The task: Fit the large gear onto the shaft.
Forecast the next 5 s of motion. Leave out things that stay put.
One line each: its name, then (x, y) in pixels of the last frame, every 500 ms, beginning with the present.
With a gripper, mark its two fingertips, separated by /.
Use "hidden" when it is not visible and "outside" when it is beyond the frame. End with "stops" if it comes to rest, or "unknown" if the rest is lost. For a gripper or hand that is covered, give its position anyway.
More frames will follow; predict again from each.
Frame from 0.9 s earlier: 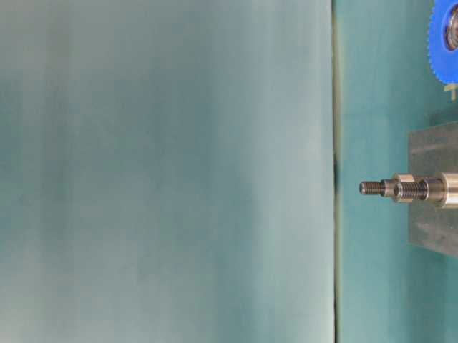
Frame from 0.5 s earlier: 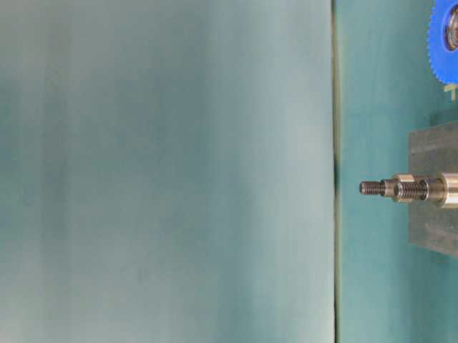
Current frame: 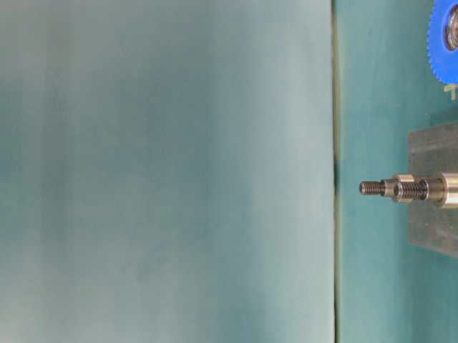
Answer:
large blue gear: (454, 30) (454, 30) (454, 30) (454, 30) (454, 30) (454, 30) (454, 30) (454, 30) (448, 32) (434, 37) (339, 98)
black robot gripper: outside outside outside (350, 7)/(346, 4) (419, 18)/(411, 16) (445, 27)/(436, 24) (456, 28)/(448, 26) (457, 26)/(453, 24) (449, 29)/(446, 28) (429, 34)/(424, 33) (324, 97)/(328, 97)

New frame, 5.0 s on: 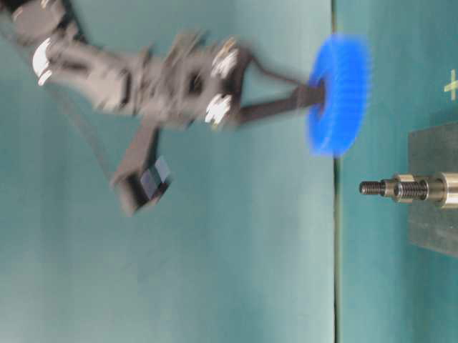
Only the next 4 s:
large blue gear: (339, 95) (341, 170) (348, 180) (355, 182) (359, 187) (357, 187) (361, 188) (382, 189) (382, 189)
black robot gripper: (324, 94)/(328, 94) (331, 169)/(336, 167) (339, 178)/(345, 176) (345, 181)/(351, 178) (350, 186)/(355, 183) (348, 186)/(353, 184) (347, 186)/(353, 184) (351, 184)/(357, 183) (359, 180)/(358, 181)

